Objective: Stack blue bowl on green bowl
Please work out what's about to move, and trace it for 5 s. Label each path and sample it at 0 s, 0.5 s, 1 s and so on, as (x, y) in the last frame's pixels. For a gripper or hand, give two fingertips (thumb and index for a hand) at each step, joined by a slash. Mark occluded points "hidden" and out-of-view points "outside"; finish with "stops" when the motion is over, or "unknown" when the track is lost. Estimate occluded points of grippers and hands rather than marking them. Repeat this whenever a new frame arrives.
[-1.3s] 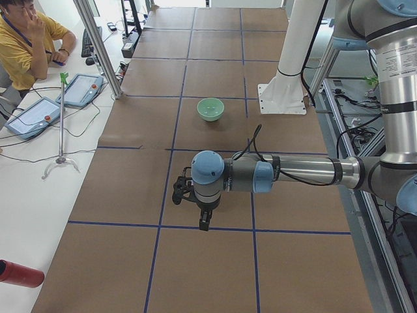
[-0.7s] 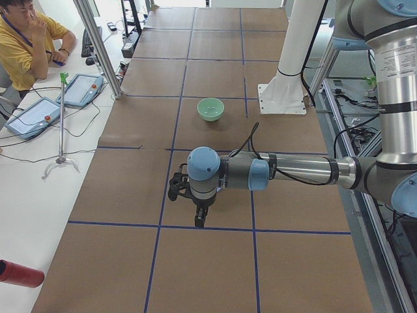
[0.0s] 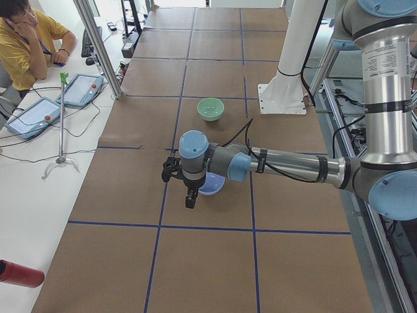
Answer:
blue bowl: (209, 183) (207, 184) (206, 181) (206, 177) (205, 165) (206, 133) (207, 102) (208, 102) (210, 104) stops
robot gripper: (189, 208)/(192, 202) (198, 206)/(200, 198) (202, 201)/(204, 193) (204, 194)/(206, 188) (206, 180)/(208, 174) (210, 145)/(211, 140) (214, 110)/(214, 106) (215, 108)/(216, 105) (219, 110)/(218, 107) (220, 112)/(218, 108) (220, 114)/(218, 109)
hand on the left: (18, 25)/(26, 16) (16, 25)/(14, 19) (14, 26)/(8, 21) stops

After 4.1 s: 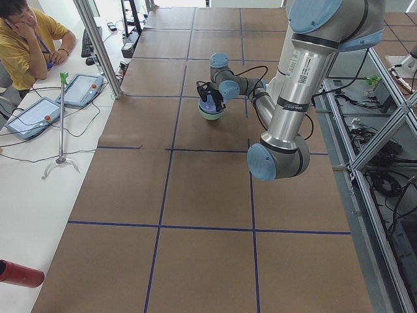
robot gripper: (220, 111)/(218, 108) (220, 113)/(218, 109) (220, 115)/(218, 109) (219, 117)/(216, 111) (207, 122)/(208, 116) (194, 139)/(196, 135) (179, 175)/(182, 170) (188, 219)/(192, 213) (192, 228)/(195, 222) (194, 232)/(197, 225) (196, 235)/(199, 228)
hand on the left: (14, 27)/(7, 21) (14, 27)/(7, 21) (14, 27)/(7, 21) (14, 27)/(7, 21) (14, 27)/(7, 21) (14, 27)/(7, 21) (14, 27)/(7, 21) (14, 27)/(7, 21) (15, 27)/(9, 21) (16, 27)/(12, 20) (18, 27)/(16, 19)

